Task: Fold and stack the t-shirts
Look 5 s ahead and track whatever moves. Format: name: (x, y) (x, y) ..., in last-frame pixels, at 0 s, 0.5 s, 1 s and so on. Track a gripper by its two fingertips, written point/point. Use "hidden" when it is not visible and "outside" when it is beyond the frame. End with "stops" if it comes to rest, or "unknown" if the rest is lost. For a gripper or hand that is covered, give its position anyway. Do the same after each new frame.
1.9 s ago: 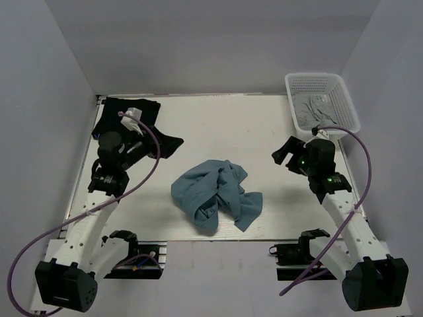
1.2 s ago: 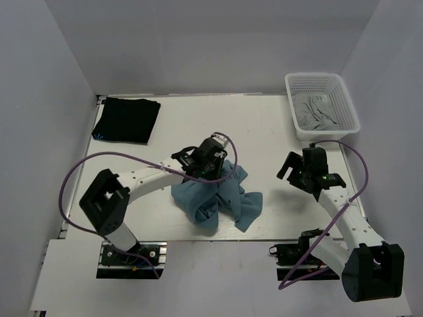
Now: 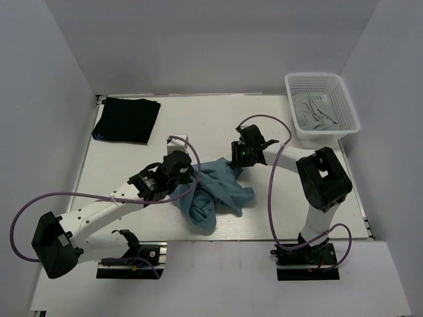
teal t-shirt: (211, 191) (214, 189) (227, 151) (241, 151) (243, 169) (229, 186) (223, 191) (223, 191) (223, 190) (222, 189) (221, 186)
robot's left gripper: (188, 169)/(188, 169) (185, 170)/(185, 170) (164, 133)/(164, 133) (113, 123)/(113, 123) (124, 107)/(124, 107) (162, 138)/(163, 138) (145, 132)/(164, 124) (156, 181)/(177, 174) (165, 199)/(186, 192) (169, 215)/(190, 210) (164, 197)/(185, 191)
robot's right gripper: (232, 165)/(239, 165) (238, 163)/(238, 163) (286, 117)/(286, 117) (379, 99)/(379, 99) (379, 92)/(379, 92) (270, 130)/(270, 130) (255, 123)/(275, 127) (265, 163)/(286, 168) (269, 180)/(289, 188) (271, 196)/(290, 204) (269, 187)/(287, 192)

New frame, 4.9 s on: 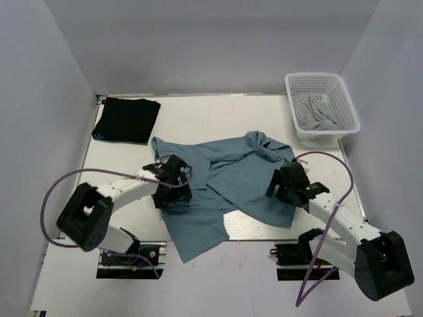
teal t-shirt: (221, 188) (221, 181) (221, 176) (219, 167) (218, 165) (217, 165) (217, 165) (216, 164) (217, 163) (214, 164) (211, 165)
robot's left gripper: (166, 206)/(187, 199) (164, 182)/(184, 175) (155, 188)/(177, 181) (157, 196)/(178, 190) (162, 193)/(183, 188) (184, 204)/(205, 204) (196, 217)/(202, 218) (194, 216)/(194, 216) (185, 213)/(185, 213) (172, 214)/(172, 214) (160, 218)/(180, 216)
robot's right gripper: (269, 192)/(289, 199) (263, 187)/(280, 190) (268, 183)/(268, 183) (270, 137)/(270, 137) (264, 146)/(271, 148) (270, 179)/(286, 183) (271, 177)/(272, 177) (275, 151)/(275, 151) (276, 116)/(276, 116) (268, 120)/(282, 123) (277, 156)/(294, 162)

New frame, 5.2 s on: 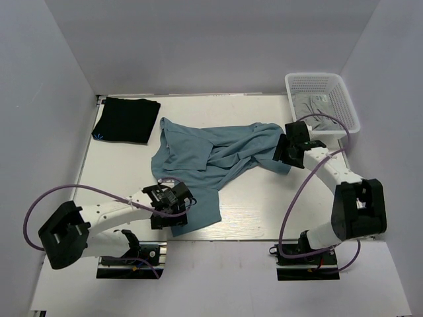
teal t-shirt: (210, 166) (210, 166) (210, 166) (210, 165) (210, 165) (210, 164) (210, 164) (211, 163) (219, 149) (215, 143) (226, 171)
robot's left gripper: (162, 227)/(182, 224) (175, 228)/(184, 227) (182, 226)/(182, 226) (180, 223)/(180, 223) (176, 218)/(176, 218) (175, 218)/(175, 218) (175, 218)/(175, 218) (175, 217)/(175, 217) (168, 169)/(168, 169) (99, 121)/(99, 121) (51, 93)/(51, 93)
robot's right gripper: (278, 159)/(294, 163) (273, 154)/(287, 156) (274, 156)/(284, 157) (274, 158)/(274, 158) (275, 157)/(284, 159) (272, 160)/(282, 161) (272, 155)/(281, 156) (277, 153)/(277, 153) (292, 130)/(292, 130) (337, 93)/(337, 93) outside

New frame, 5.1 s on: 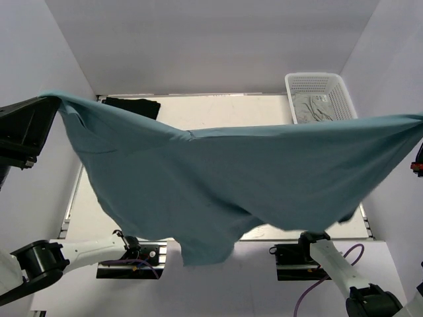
teal t-shirt: (228, 176) (234, 191) (225, 184) (219, 166) (219, 166) (217, 166) (217, 169) stops
robot's left gripper: (55, 94)/(55, 94) (145, 82)/(145, 82) (161, 93)/(162, 93) (153, 101)/(174, 96) (164, 172)/(184, 166) (163, 178)/(183, 170) (155, 183)/(175, 175) (151, 182)/(170, 173) (154, 168)/(174, 160) (154, 168)/(173, 160) (154, 164)/(173, 156)
robot's right gripper: outside (335, 105)/(335, 105) (284, 116)/(286, 116) (276, 109)/(296, 115) (278, 177)/(297, 185) (286, 183)/(286, 183) (301, 181)/(312, 188) (293, 180)/(313, 189) (281, 163)/(291, 167) (289, 158)/(289, 158) (291, 142)/(291, 142)

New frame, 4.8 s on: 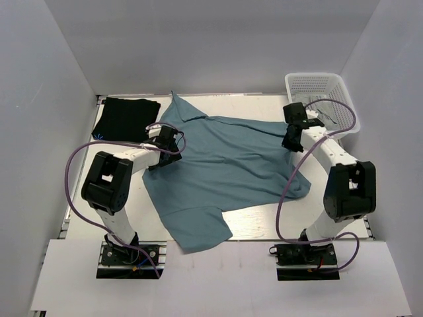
robot's left gripper: (154, 165)/(173, 158) (151, 161)/(170, 154) (158, 165)/(178, 157) (175, 191)/(194, 186) (165, 192)/(185, 183) (153, 192)/(173, 183) (155, 184)/(175, 175) (160, 157)/(180, 149) (158, 160)/(177, 153) (158, 162)/(177, 156) (158, 157)/(177, 151)
robot's right gripper: (292, 149)/(292, 149) (279, 135)/(296, 140) (286, 166)/(305, 174) (291, 175)/(291, 175) (297, 153)/(299, 154) (295, 165)/(310, 172) (281, 187)/(300, 196) (265, 151)/(285, 155) (255, 143)/(273, 146) (254, 115)/(271, 120) (259, 105)/(277, 110)

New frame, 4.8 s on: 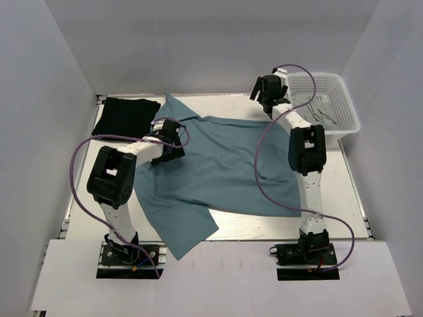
teal t-shirt: (213, 174) (214, 172) (215, 171) (216, 162) (217, 158) stops
robot's left gripper: (158, 162)/(177, 155) (158, 151)/(178, 145) (165, 144)/(185, 141) (168, 124)/(186, 122) (167, 151)/(188, 147) (181, 228)/(204, 230) (175, 239)/(199, 242) (176, 237)/(195, 239) (188, 232)/(188, 232) (182, 235)/(182, 235) (182, 236)/(182, 236)
robot's right gripper: (257, 93)/(273, 99) (264, 128)/(283, 132) (263, 147)/(281, 150) (260, 127)/(278, 129) (267, 127)/(286, 133) (268, 154)/(286, 161) (268, 156)/(287, 164) (270, 170)/(288, 178) (279, 170)/(297, 181) (291, 179)/(308, 190) (293, 169)/(307, 181)

